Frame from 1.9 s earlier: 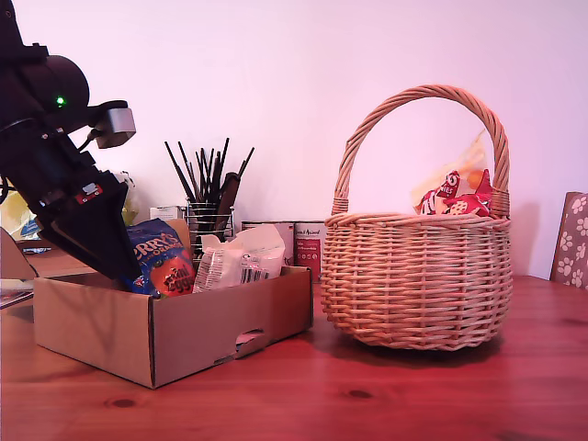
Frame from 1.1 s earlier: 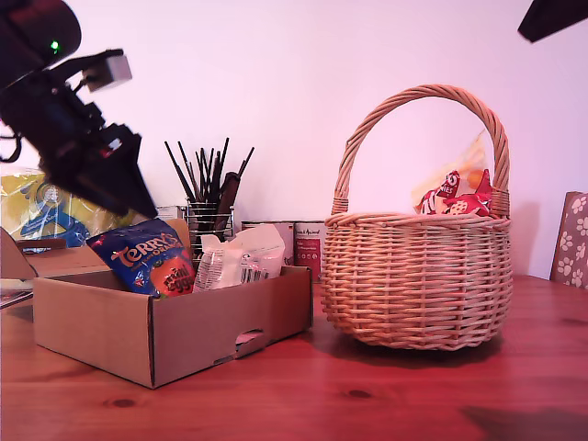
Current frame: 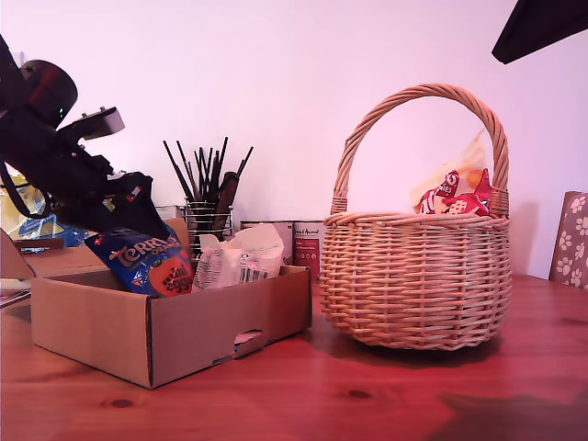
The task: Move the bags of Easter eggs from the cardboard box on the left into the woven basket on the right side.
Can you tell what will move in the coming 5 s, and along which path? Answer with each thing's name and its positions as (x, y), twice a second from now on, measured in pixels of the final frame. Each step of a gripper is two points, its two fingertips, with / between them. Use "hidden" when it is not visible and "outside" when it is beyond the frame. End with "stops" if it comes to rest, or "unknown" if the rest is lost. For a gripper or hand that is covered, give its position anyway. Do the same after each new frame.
blue Terry's mini eggs bag: (150, 268) (156, 265) (162, 255) (163, 243) (163, 115) (291, 62) (356, 135) (389, 166) (392, 218) (393, 246) (393, 246)
robot's left gripper: (129, 235)/(166, 235) (167, 249)/(201, 239) (178, 268)/(194, 266) (179, 273)/(183, 273) (175, 122)/(177, 122) (302, 57)/(303, 56) (391, 144)/(394, 143) (398, 175)/(401, 175) (387, 183)/(402, 184) (376, 171)/(412, 172) (267, 83)/(270, 82)
robot's right gripper: (495, 58)/(496, 59) (491, 55)/(491, 55) (489, 54)/(490, 54) (489, 54)/(490, 54) (491, 55)/(492, 56) outside outside outside outside outside outside

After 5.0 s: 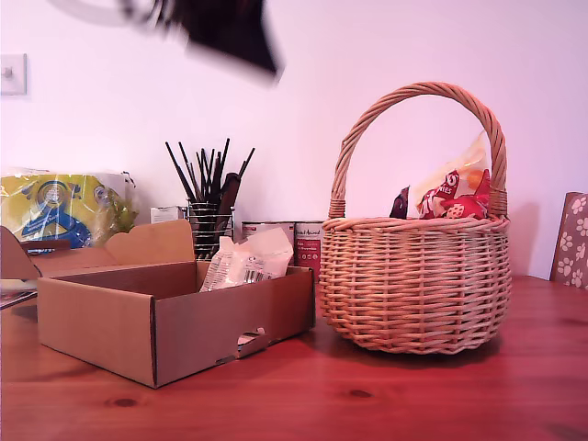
white candy bag with barcode: (243, 274) (243, 274) (243, 274) (243, 274) (243, 276) (239, 286) (238, 292) (234, 269) (271, 102) (378, 107) (388, 158)
robot's left gripper: (267, 83)/(270, 82) (182, 137)/(182, 137) (199, 144)/(210, 140) (230, 169)/(251, 159) (221, 259)/(248, 261) (213, 269)/(244, 271) (220, 300)/(245, 299) (222, 285)/(228, 284) (280, 105)/(285, 99) (377, 93)/(387, 89) (395, 201)/(405, 201)

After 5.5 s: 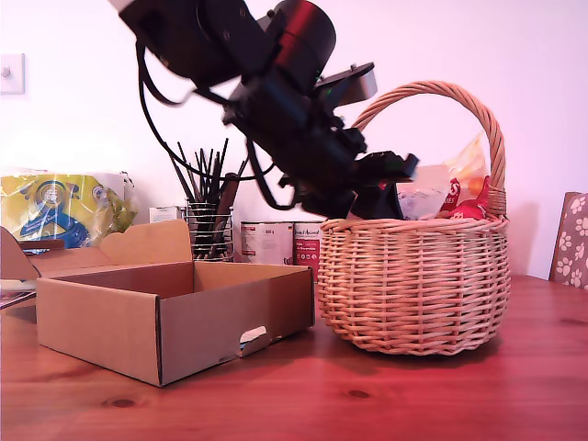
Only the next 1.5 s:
white candy bag with barcode: (398, 208) (388, 202) stops
robot's left gripper: (375, 227)/(405, 229) (314, 104)/(348, 94) (181, 112)/(183, 112) (42, 53)/(42, 53)

